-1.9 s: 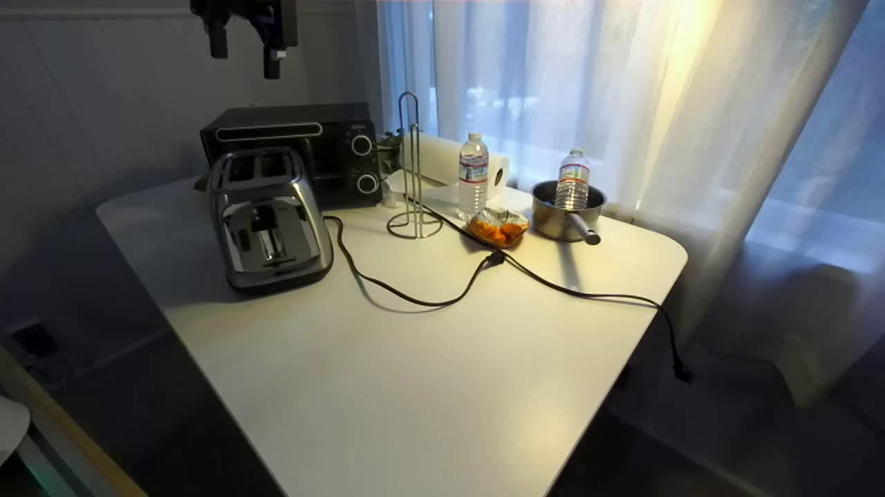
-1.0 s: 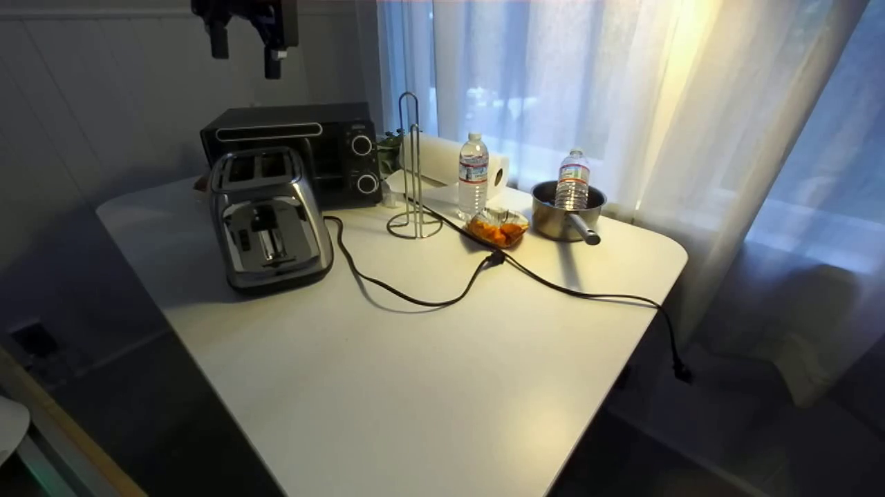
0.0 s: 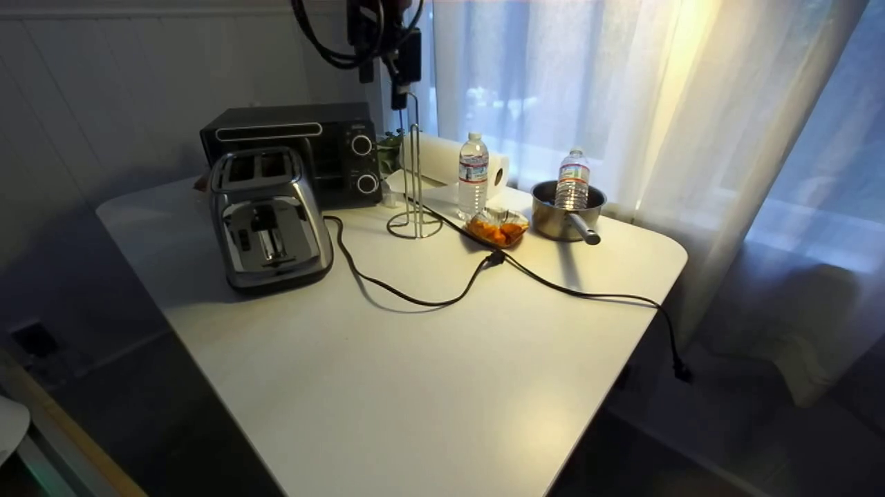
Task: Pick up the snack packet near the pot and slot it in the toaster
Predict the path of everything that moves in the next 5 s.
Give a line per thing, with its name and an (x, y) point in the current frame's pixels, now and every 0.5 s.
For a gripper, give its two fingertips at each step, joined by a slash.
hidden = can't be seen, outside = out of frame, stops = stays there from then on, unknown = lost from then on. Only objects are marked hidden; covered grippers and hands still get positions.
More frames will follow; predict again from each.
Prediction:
gripper: (400, 109)/(371, 86) (450, 167)/(428, 137) (464, 216)/(448, 180) (468, 225)/(453, 189) (466, 250)/(457, 211) (477, 249)/(475, 210) (481, 237)/(481, 220) (482, 237)/(482, 227) (483, 238)/(484, 222) (481, 234)/(482, 229) (482, 213)/(482, 211)

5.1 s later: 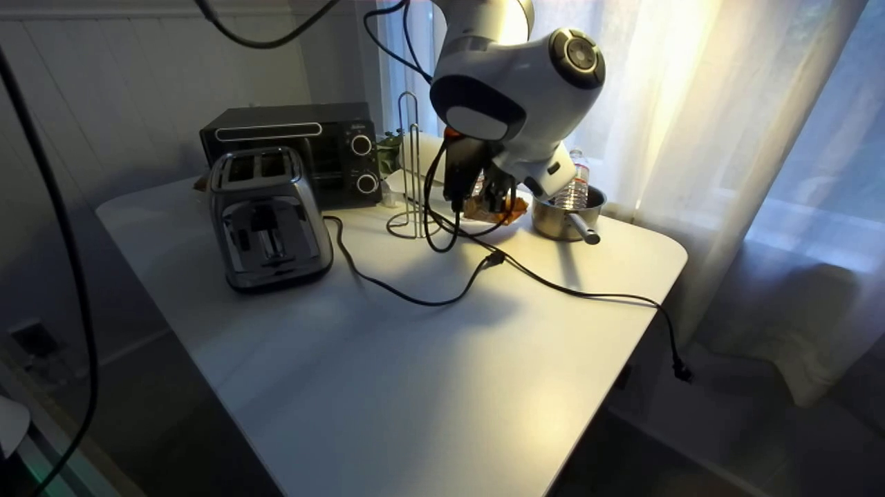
orange snack packet: (494, 206) (486, 185) (459, 168) (349, 133) (279, 107) (261, 100) (254, 106) (253, 118) (255, 128) (257, 137) (258, 145)
gripper: (482, 203)/(482, 201) (474, 177)/(474, 176) (440, 154)/(440, 154) (333, 105)/(333, 105) (254, 67)/(254, 67) (252, 69)/(252, 69) (238, 74)/(239, 74) (242, 91)/(243, 91) (243, 108)/(243, 108) (251, 120)/(251, 120) (240, 117)/(257, 112)

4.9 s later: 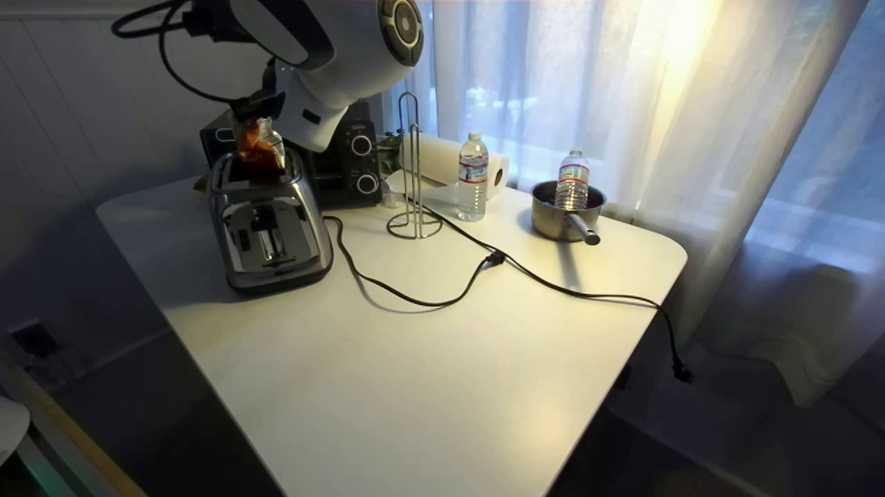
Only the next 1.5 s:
gripper: (243, 120)/(256, 116) (195, 90)/(233, 75) (103, 33)/(152, 23) outside

